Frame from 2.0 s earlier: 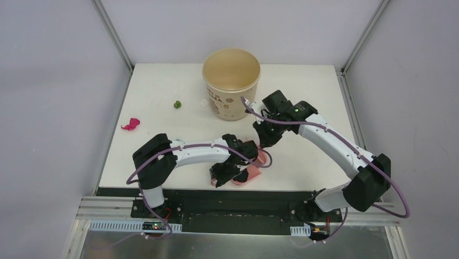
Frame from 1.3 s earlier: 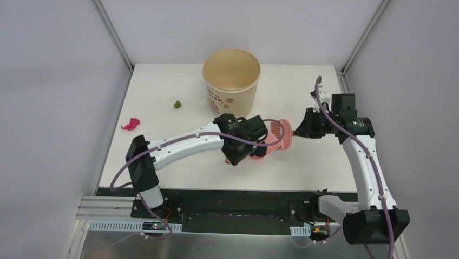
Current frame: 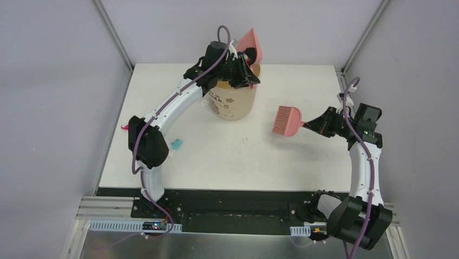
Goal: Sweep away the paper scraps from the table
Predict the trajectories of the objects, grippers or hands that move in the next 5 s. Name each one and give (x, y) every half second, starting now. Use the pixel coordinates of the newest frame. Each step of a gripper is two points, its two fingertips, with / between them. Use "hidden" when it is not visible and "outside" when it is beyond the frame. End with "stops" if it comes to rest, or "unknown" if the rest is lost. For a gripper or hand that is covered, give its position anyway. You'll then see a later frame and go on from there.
pink dustpan: (249, 52) (248, 45) (239, 46) (211, 67) (170, 108) (137, 116) (130, 114) stops
pink hand brush: (291, 122) (291, 122) (289, 124) (275, 129) (243, 136) (205, 119) hidden (194, 97) hidden hidden (177, 115)
robot's left gripper: (256, 83)/(260, 81) (265, 68)/(265, 64) (266, 68)/(266, 64) (212, 100)/(217, 99) (170, 137)/(176, 137) (151, 143)/(156, 141) (147, 142)/(152, 139) stops
robot's right gripper: (305, 124)/(305, 124) (304, 125)/(305, 125) (304, 126)/(304, 126) (288, 132)/(289, 132) (254, 133)/(254, 133) (213, 117)/(213, 117) (190, 100)/(190, 100) (195, 102)/(195, 102) (197, 120)/(197, 119) (192, 97)/(192, 97) (181, 103)/(181, 102)

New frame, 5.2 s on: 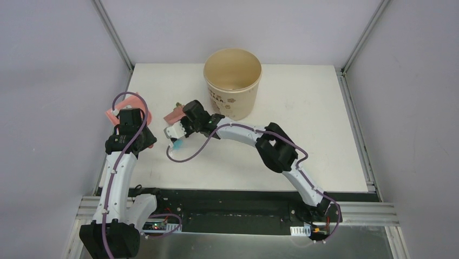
pink dustpan: (129, 114) (130, 114) (130, 114) (131, 114) (131, 114) (131, 114) (131, 114) (131, 114) (133, 114) (134, 114) (155, 108)
pink hand brush: (177, 115) (174, 126) (171, 135) (168, 143) (192, 143) (206, 138) (176, 90) (181, 102) hidden hidden hidden
green paper scrap: (178, 105) hidden hidden hidden hidden (184, 106) (184, 106) hidden hidden hidden (225, 169)
light blue paper scrap: (176, 144) (177, 144) (177, 144) (177, 144) hidden (212, 148) (210, 147) (210, 147) hidden hidden (234, 168)
tiny white paper scrap: (171, 154) hidden hidden hidden hidden (216, 157) (216, 157) (216, 158) (220, 164) (225, 170) (229, 177)
robot's left gripper: (147, 142)/(152, 139) (147, 142)/(152, 139) (147, 142)/(152, 139) (148, 142)/(153, 139) (148, 142)/(153, 139) (149, 142)/(154, 139) (148, 142)/(153, 139) (148, 142)/(153, 139) (148, 142)/(153, 139) (150, 141)/(155, 138) (166, 138)/(171, 136)
robot's right gripper: (186, 119)/(186, 118) (204, 140)/(204, 140) (197, 113)/(197, 113) (177, 134)/(178, 134) (193, 135)/(194, 135) (215, 132)/(216, 132) (186, 92)/(186, 92) (190, 105)/(190, 104) (189, 117)/(188, 117) (206, 147)/(205, 146) (232, 147)/(232, 146)

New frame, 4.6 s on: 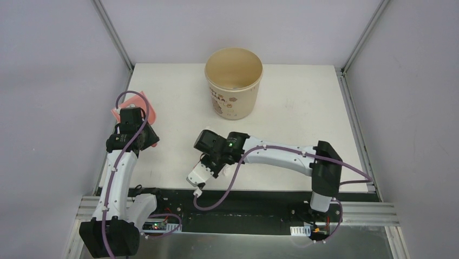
pink dustpan: (135, 114) (163, 107) (179, 138) (181, 148) (184, 157) (188, 166) (206, 169) (214, 170) (217, 168) (216, 169) (215, 171)
pink hand brush: hidden hidden (247, 182) (237, 159) (225, 130) (216, 106) (219, 119) (227, 133) (232, 138) (235, 135) (250, 133)
green paper scrap: hidden (225, 169) (225, 170) (221, 164) (217, 158) (213, 153) (213, 153) hidden hidden hidden hidden
light blue paper scrap: hidden (234, 168) (233, 170) (234, 163) (236, 157) (237, 151) stops
white paper scrap: (208, 129) (209, 129) (209, 129) (209, 129) (209, 129) (209, 129) hidden hidden (231, 154) (231, 154) hidden
tiny white paper scrap: (226, 172) (230, 179) hidden hidden hidden (220, 150) (220, 150) hidden hidden hidden hidden
robot's left gripper: (151, 141)/(156, 138) (172, 136)/(176, 135) (176, 166)/(181, 165) (173, 185)/(179, 185) (174, 186)/(179, 185) (176, 192)/(181, 192) (185, 190)/(190, 192) (193, 186)/(198, 188) (195, 183)/(200, 185) (197, 180)/(204, 184) (198, 184)/(202, 186)
robot's right gripper: (213, 158)/(213, 158) (240, 141)/(240, 140) (252, 173)/(252, 172) (241, 151)/(241, 150) (230, 122)/(230, 122) (220, 104)/(220, 103) (219, 119)/(219, 118) (227, 134)/(227, 133) (233, 132)/(233, 132) (238, 125)/(238, 124) (256, 125)/(256, 124)

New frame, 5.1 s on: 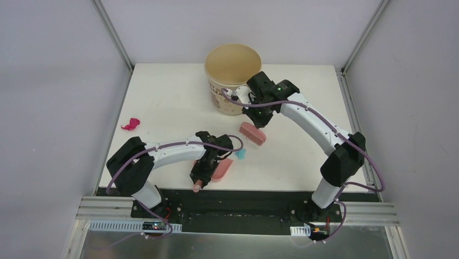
pink dustpan: (214, 171) (212, 173) (209, 174) (206, 176) (212, 172) (214, 169) (216, 165) (222, 163) (226, 168) stops
pink hand brush: (253, 132) (246, 128) (239, 124) (232, 120) (227, 123) (226, 132) (229, 141) (231, 134) (239, 133) (245, 132) (250, 132)
light blue paper scrap: (240, 153) (233, 158) (225, 163) (217, 167) (224, 166) (226, 164) (225, 161) (226, 166) (228, 172) hidden hidden
robot's left gripper: (197, 184)/(202, 187) (195, 190)/(199, 193) (198, 186)/(203, 189) (190, 193)/(195, 195) (197, 191)/(202, 194) (198, 186)/(203, 188) (196, 178)/(200, 181) (206, 178)/(210, 181) (207, 186)/(213, 191) (206, 189)/(214, 196) (208, 189)/(212, 192)
robot's right gripper: (257, 126)/(258, 125) (250, 127)/(251, 127) (240, 137)/(240, 137) (241, 113)/(241, 113) (234, 117)/(234, 116) (227, 133)/(228, 133) (231, 130)/(232, 129) (239, 126)/(239, 126) (247, 124)/(247, 124) (256, 122)/(256, 121) (258, 124)/(258, 123)

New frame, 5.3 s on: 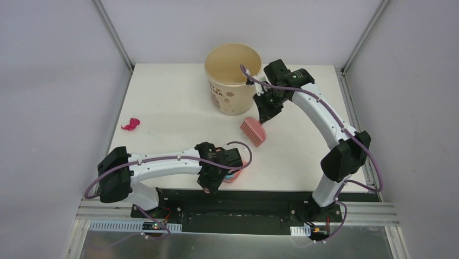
pink dustpan: (229, 169) (229, 169) (229, 169) (234, 163) (241, 136) (250, 84) (253, 54) (249, 44) (230, 41) (193, 64) (180, 86)
pink hand brush: (255, 130) (248, 139) (241, 147) (244, 128) (264, 111) (283, 124) (293, 131) (291, 132) (280, 121) (256, 94) (251, 68)
green paper scrap: hidden hidden (227, 175) (230, 172) hidden hidden (251, 68) hidden hidden hidden hidden
light blue paper scrap: (229, 175) (231, 175) (233, 174) (237, 167) (242, 140) (252, 90) (257, 65) hidden hidden hidden hidden
white paper scrap: hidden hidden (236, 169) (239, 167) hidden hidden (249, 61) hidden hidden hidden hidden
robot's left gripper: (206, 189)/(211, 192) (191, 199)/(196, 203) (205, 188)/(209, 192) (209, 182)/(213, 186) (222, 161)/(226, 165) (249, 110)/(254, 112) (250, 79)/(253, 75) (260, 65)/(259, 60) (239, 50)/(242, 47) (194, 93)/(199, 92) (179, 123)/(185, 123)
robot's right gripper: (262, 121)/(263, 121) (264, 116)/(265, 116) (241, 139)/(241, 138) (245, 124)/(245, 124) (298, 94)/(299, 94) (306, 125)/(307, 125) (304, 128)/(305, 128) (303, 128)/(304, 128) (289, 130)/(289, 130) (273, 97)/(273, 97) (262, 48)/(263, 48)

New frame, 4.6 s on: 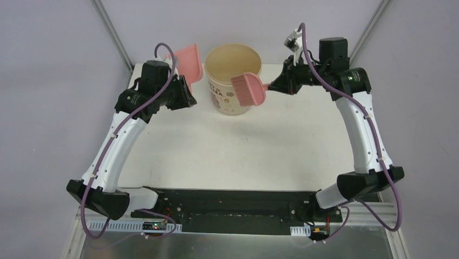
pink dustpan: (186, 68) (179, 90) (178, 97) (184, 102) (187, 105) (184, 109) (144, 90) (129, 82) (141, 86) (146, 89) (147, 91)
pink hand brush: (252, 89) (251, 63) (254, 65) (278, 69) (307, 68) (308, 53) (225, 78) (171, 107) (146, 112) hidden (152, 127)
beige waste bin: (233, 79) (233, 79) (236, 79) (260, 82) (286, 81) (290, 80) stops
robot's left gripper: (190, 101)/(196, 100) (179, 126)/(184, 126) (179, 129)/(185, 128) (183, 132)/(188, 131) (185, 133)/(190, 133) (181, 139)/(186, 138) (153, 126)/(159, 125) (147, 117)/(153, 114) (157, 120)/(163, 119) (160, 125)/(166, 123) (154, 125)/(161, 124)
robot's right gripper: (269, 87)/(270, 86) (262, 51)/(262, 51) (261, 64)/(262, 64) (287, 68)/(287, 68) (314, 67)/(314, 67) (319, 54)/(320, 54) (240, 76)/(240, 75) (183, 102)/(183, 102) (154, 113)/(154, 114) (154, 128)/(154, 128) (185, 121)/(186, 122)

